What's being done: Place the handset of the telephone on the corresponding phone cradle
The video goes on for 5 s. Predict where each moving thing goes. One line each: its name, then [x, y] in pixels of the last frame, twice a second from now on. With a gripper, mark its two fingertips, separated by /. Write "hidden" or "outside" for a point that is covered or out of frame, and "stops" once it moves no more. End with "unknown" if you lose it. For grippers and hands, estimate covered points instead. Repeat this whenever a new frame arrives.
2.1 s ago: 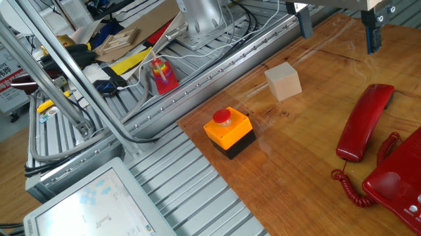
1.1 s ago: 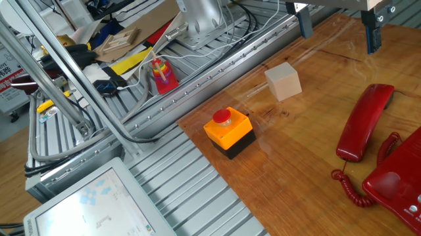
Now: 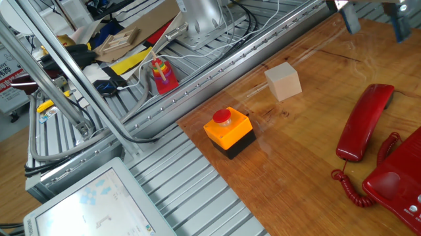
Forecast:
two-finger robot gripper: [354, 33]/[403, 41] [346, 41]/[373, 46] [345, 53]/[353, 54] [345, 60]/[353, 61] [341, 64]/[353, 66] [335, 65]/[347, 67] [329, 65]/[337, 67] [330, 65]/[339, 66] [337, 64]/[353, 65] [320, 63]/[349, 65] [338, 64]/[369, 65]

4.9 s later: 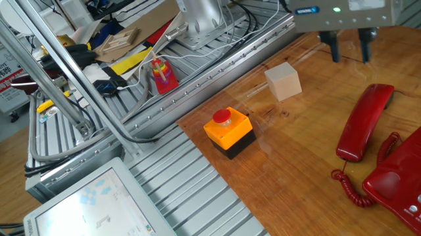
two-finger robot gripper: [336, 62]/[366, 62] [347, 73]/[378, 75] [351, 75]/[382, 77] [353, 76]/[384, 78] [347, 77]/[377, 80] [351, 77]/[381, 80] [355, 90]/[386, 92] [349, 96]/[385, 97] [342, 102]/[384, 104] [341, 106]/[384, 109] [340, 111]/[382, 114]

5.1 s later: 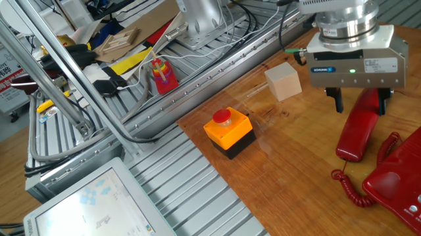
red telephone handset: [362, 121] [361, 120] [361, 120] [362, 120] [361, 118] [361, 115] [363, 113] [366, 111] [368, 103] [362, 99] [355, 102]
two-finger robot gripper: [340, 112]/[382, 115] [342, 109]/[383, 114] [349, 111]/[384, 116] [350, 111]/[382, 116] [350, 109]/[381, 114] [352, 106]/[383, 112] [355, 103]/[385, 111] [358, 100]/[388, 108] [361, 91]/[391, 99] [356, 85]/[387, 93] [348, 87]/[380, 97]

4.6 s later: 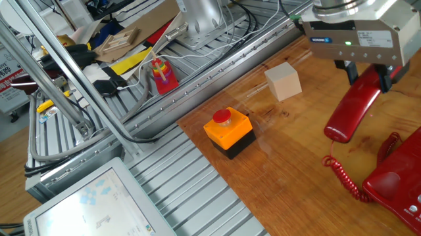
red telephone handset: [360, 98] [354, 103] [349, 109] [354, 116] [359, 123] [386, 128] [410, 136] [412, 138] [414, 142] [417, 142] [419, 143]
two-finger robot gripper: [354, 84]/[385, 92] [347, 88]/[379, 98] [343, 93]/[375, 105] [349, 99]/[380, 114] [355, 106]/[385, 121] [382, 109]/[411, 127] [407, 116]/[420, 134] [406, 119]/[420, 137] [408, 123]/[420, 141] [411, 123]/[420, 141] [414, 123]/[420, 141]

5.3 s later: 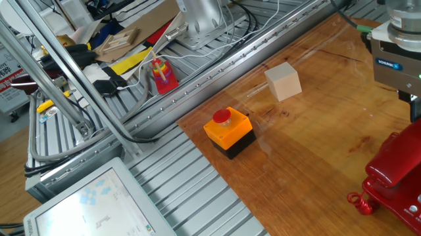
two-finger robot gripper: [416, 123]/[420, 142] [420, 127]/[420, 145] [420, 128]/[420, 146] [420, 127]/[420, 145] [408, 124]/[420, 142] [407, 123]/[420, 141] [413, 123]/[420, 141] [415, 123]/[420, 142] [416, 121]/[420, 140] stops

